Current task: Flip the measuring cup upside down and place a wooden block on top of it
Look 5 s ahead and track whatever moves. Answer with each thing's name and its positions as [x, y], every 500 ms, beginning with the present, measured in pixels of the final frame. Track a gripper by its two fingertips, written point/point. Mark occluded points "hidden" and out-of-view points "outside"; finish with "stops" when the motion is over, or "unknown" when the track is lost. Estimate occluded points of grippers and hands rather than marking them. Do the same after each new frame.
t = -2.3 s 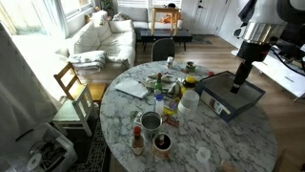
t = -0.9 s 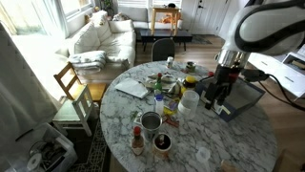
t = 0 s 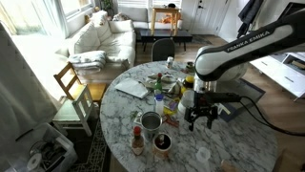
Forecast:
clear plastic measuring cup: [203, 156] [203, 156] [203, 156] [203, 156] [203, 156] [203, 154] [203, 155] [206, 153] [211, 149] [215, 144] [217, 142]
gripper: [209, 128]/[192, 131] [213, 140]/[196, 144] [212, 152]/[195, 154] [212, 156]/[194, 157] [209, 158]/[198, 158] [210, 155]/[197, 155] [210, 155]/[196, 155] [210, 159]/[199, 158] [210, 154]/[200, 153] [220, 144]/[208, 145] [226, 138]/[215, 141]

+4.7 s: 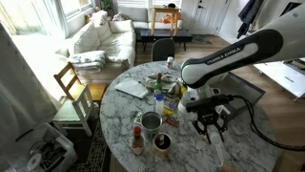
clear plastic measuring cup: [217, 143] [216, 141] [202, 138] [199, 139] [195, 141] [194, 141] [194, 141] [194, 141] [195, 142] [196, 142] [198, 143]
gripper: [223, 141]/[212, 143] [222, 138]/[212, 141] [206, 138]/[197, 139] [203, 142]/[194, 141] [205, 143]/[192, 142] [207, 139]/[191, 140] [205, 138]/[189, 141] [202, 139]/[186, 140] [199, 140]/[183, 139] [197, 139]/[182, 138] [204, 143]/[187, 142]

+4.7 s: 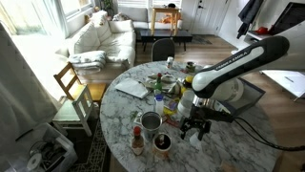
clear plastic measuring cup: [196, 142] [199, 143] [202, 144] [203, 145] [203, 145] [203, 145] [203, 145] [203, 145] [204, 145] [204, 143] [199, 141]
gripper: [199, 140]/[183, 139] [207, 144]/[190, 144] [214, 144]/[195, 145] [212, 140]/[194, 141] [223, 141]/[207, 147] [216, 136]/[205, 148] [212, 132]/[205, 147] [206, 133]/[202, 147] [206, 137]/[204, 145] [208, 137]/[205, 144] [202, 135]/[201, 142]

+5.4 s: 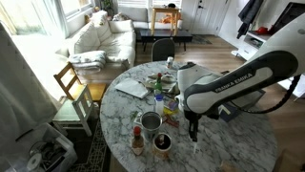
clear plastic measuring cup: [195, 139] [187, 136] [184, 134] [185, 134] [187, 135] [188, 135] [188, 136] [192, 137] [195, 139] [197, 141] [197, 141]
gripper: [196, 133]/[196, 140] [187, 130]/[186, 138] [186, 130]/[185, 137] [187, 132]/[186, 139] [190, 132]/[191, 139] [190, 132]/[191, 140] [191, 133]/[191, 140] [195, 135]/[195, 142] [201, 136]/[199, 143] [208, 137]/[203, 149] [222, 141]/[218, 155]

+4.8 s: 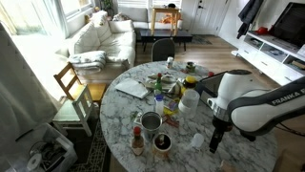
wooden block: [229, 168] [229, 168] [229, 168] [229, 168] [229, 167] [224, 156] [214, 140] [207, 136] [203, 137] [202, 138] [201, 139]
gripper: [218, 138]/[212, 151] [228, 149]/[225, 164] [233, 160]/outside [231, 162]/outside [230, 164]/[228, 169] [222, 150]/[219, 155] [212, 134]/[209, 139] [204, 129]/[201, 133] [202, 133]/[200, 137] [200, 133]/[198, 138] [201, 134]/[198, 138]

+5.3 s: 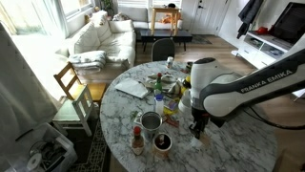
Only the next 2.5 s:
gripper: [201, 133]/[198, 137] [201, 133]/[198, 137] [201, 133]/[197, 137] [202, 128]/[194, 138] [205, 118]/[195, 129] [212, 108]/[204, 120]

